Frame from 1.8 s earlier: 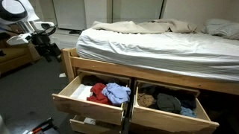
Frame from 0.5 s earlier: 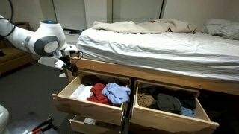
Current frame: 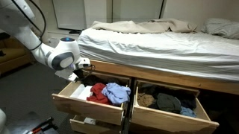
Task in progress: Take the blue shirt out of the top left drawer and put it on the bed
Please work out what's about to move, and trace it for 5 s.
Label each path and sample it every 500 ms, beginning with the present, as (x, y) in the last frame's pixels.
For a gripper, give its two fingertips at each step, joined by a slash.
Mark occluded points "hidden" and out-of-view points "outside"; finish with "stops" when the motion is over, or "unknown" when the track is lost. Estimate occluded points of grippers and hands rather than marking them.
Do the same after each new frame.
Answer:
light blue shirt: (117, 93) (117, 93) (117, 93) (117, 93) (117, 93) (117, 93) (117, 93) (117, 94) (117, 94) (118, 94) (122, 90)
gripper: (86, 85)/(77, 82) (89, 87)/(81, 83) (90, 96)/(82, 91) (104, 98)/(97, 93) (106, 97)/(99, 92) (116, 94)/(110, 90) (113, 91)/(108, 86) (113, 94)/(109, 89) (113, 96)/(111, 93) (118, 94)/(118, 94) (125, 78)/(125, 77)

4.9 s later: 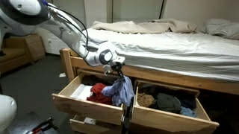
light blue shirt: (121, 92) (125, 77) (130, 63) (123, 48) (116, 33) (109, 27) (110, 29) (114, 29) (114, 28) (125, 23) (118, 15)
gripper: (124, 80)/(124, 80) (129, 60)/(129, 60) (130, 38)/(130, 37) (123, 15)/(123, 15) outside outside outside outside outside outside outside

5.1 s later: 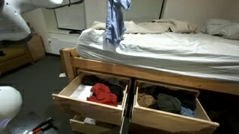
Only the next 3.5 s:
light blue shirt: (116, 13) (110, 14) (113, 18) (117, 22) (117, 23) (116, 27) (116, 32) (116, 35)
gripper: outside outside outside outside outside outside outside (119, 2)/outside

